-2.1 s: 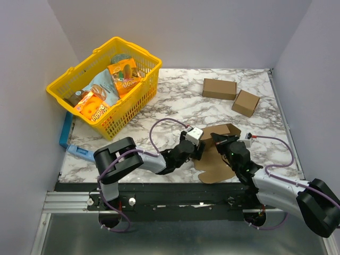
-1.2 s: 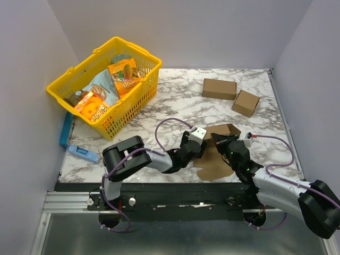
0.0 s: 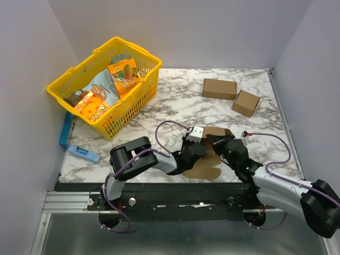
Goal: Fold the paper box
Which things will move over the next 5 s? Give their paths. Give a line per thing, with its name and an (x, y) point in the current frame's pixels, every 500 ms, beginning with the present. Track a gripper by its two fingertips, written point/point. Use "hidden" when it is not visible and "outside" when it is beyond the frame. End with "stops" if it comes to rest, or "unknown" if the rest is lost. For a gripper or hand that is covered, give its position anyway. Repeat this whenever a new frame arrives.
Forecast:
unfolded brown cardboard box: (208, 152) (199, 151) (190, 149) (186, 148) stops
robot's left gripper: (190, 136)/(191, 136) (188, 136)/(189, 136) (172, 132)/(175, 133) (160, 134)/(174, 141) (157, 127)/(172, 130) (162, 125)/(175, 126) (167, 125)/(176, 126) (169, 127)/(174, 127) stops
robot's right gripper: (209, 135)/(209, 135) (208, 136)/(208, 136) (210, 128)/(218, 134) (208, 127)/(222, 130) (197, 126)/(209, 127) (190, 129)/(203, 129) (189, 128)/(202, 129) (188, 128)/(201, 129) (189, 125)/(204, 126) (190, 126)/(204, 126) (189, 129)/(200, 129)

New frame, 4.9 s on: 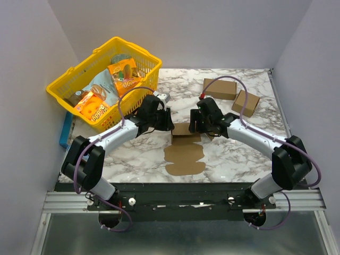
robot's right gripper: (189, 129)/(201, 129) (189, 128)/(203, 127) (202, 127)/(215, 124) (214, 129)/(215, 128) (211, 126)/(224, 123) (193, 126)/(205, 125) (188, 129)/(200, 128) (186, 128)/(198, 127) (184, 126)/(194, 127) (185, 127)/(191, 128) (185, 127)/(190, 128)

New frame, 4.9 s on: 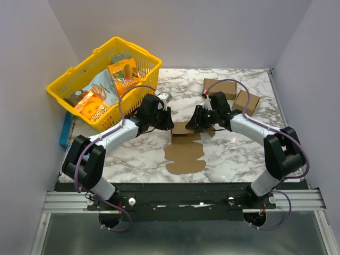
robot's left gripper: (171, 125)/(174, 126) (171, 125)/(174, 126) (170, 125)/(174, 126) (158, 114)/(171, 118) (161, 140)/(174, 144) (167, 137)/(177, 139) (171, 133)/(173, 134) (172, 133)/(173, 133) (172, 136)/(173, 136) (174, 136)/(175, 136) (177, 134)/(178, 134)
robot's right gripper: (186, 127)/(190, 128) (187, 132)/(196, 134) (195, 140)/(205, 141) (196, 138)/(206, 138) (200, 135)/(210, 135) (201, 137)/(212, 137) (201, 139)/(212, 140) (200, 136)/(210, 138) (199, 136)/(208, 138) (198, 133)/(203, 134) (197, 135)/(199, 135)

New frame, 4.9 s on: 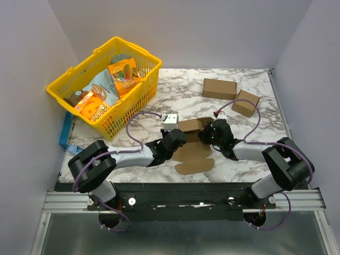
unfolded brown cardboard box: (193, 146) (191, 147) (192, 146) (192, 147) (188, 146) (186, 147) (185, 147) (182, 147) (182, 148) (185, 149) (186, 150)
robot's right gripper: (198, 134)/(200, 135) (195, 137)/(197, 137) (193, 136)/(199, 136) (196, 137)/(207, 137) (204, 137)/(217, 136) (205, 124)/(217, 126) (202, 132)/(208, 135) (199, 137)/(204, 139) (195, 139)/(203, 140) (202, 137)/(212, 136) (197, 151)/(204, 152)

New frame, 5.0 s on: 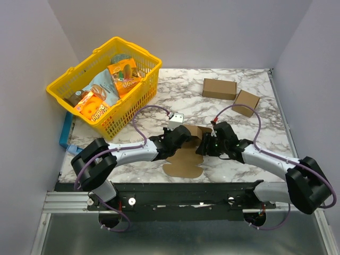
unfolded brown cardboard box: (186, 150) (186, 150) (186, 150) (186, 149) (186, 149) (186, 147) (184, 146) (180, 144) (179, 144) (176, 146) (176, 148)
robot's left gripper: (174, 138)/(174, 138) (174, 138)/(174, 138) (174, 138)/(175, 138) (175, 138)/(176, 138) (177, 138)/(177, 138) (175, 137)/(175, 137) (173, 135)/(173, 135) (166, 133)/(166, 133) stops
robot's right gripper: (196, 151)/(204, 152) (198, 143)/(205, 144) (200, 141)/(203, 141) (196, 139)/(198, 139) (193, 139)/(195, 139) (190, 137)/(193, 137) (190, 139)/(200, 139) (204, 129)/(217, 128) (206, 121)/(215, 124) (196, 132)/(203, 133) (199, 136)/(208, 137)

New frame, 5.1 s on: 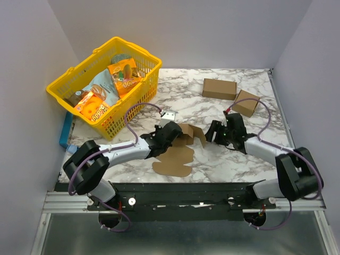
robot's left gripper: (165, 137)/(165, 137) (161, 138)/(163, 139) (152, 142)/(166, 144) (166, 162)/(175, 163) (175, 164)/(179, 164) (177, 164)/(179, 164) (177, 163)/(179, 163) (177, 163)/(179, 163) (177, 161)/(179, 161) (179, 155)/(184, 157) (158, 138)/(175, 142)
robot's right gripper: (203, 138)/(213, 140) (209, 148)/(216, 151) (197, 148)/(200, 149) (192, 144)/(196, 145) (190, 142)/(195, 142) (186, 137)/(191, 137) (181, 135)/(183, 135) (175, 139)/(176, 139) (179, 140)/(183, 139) (189, 140)/(201, 139) (185, 106)/(199, 104)

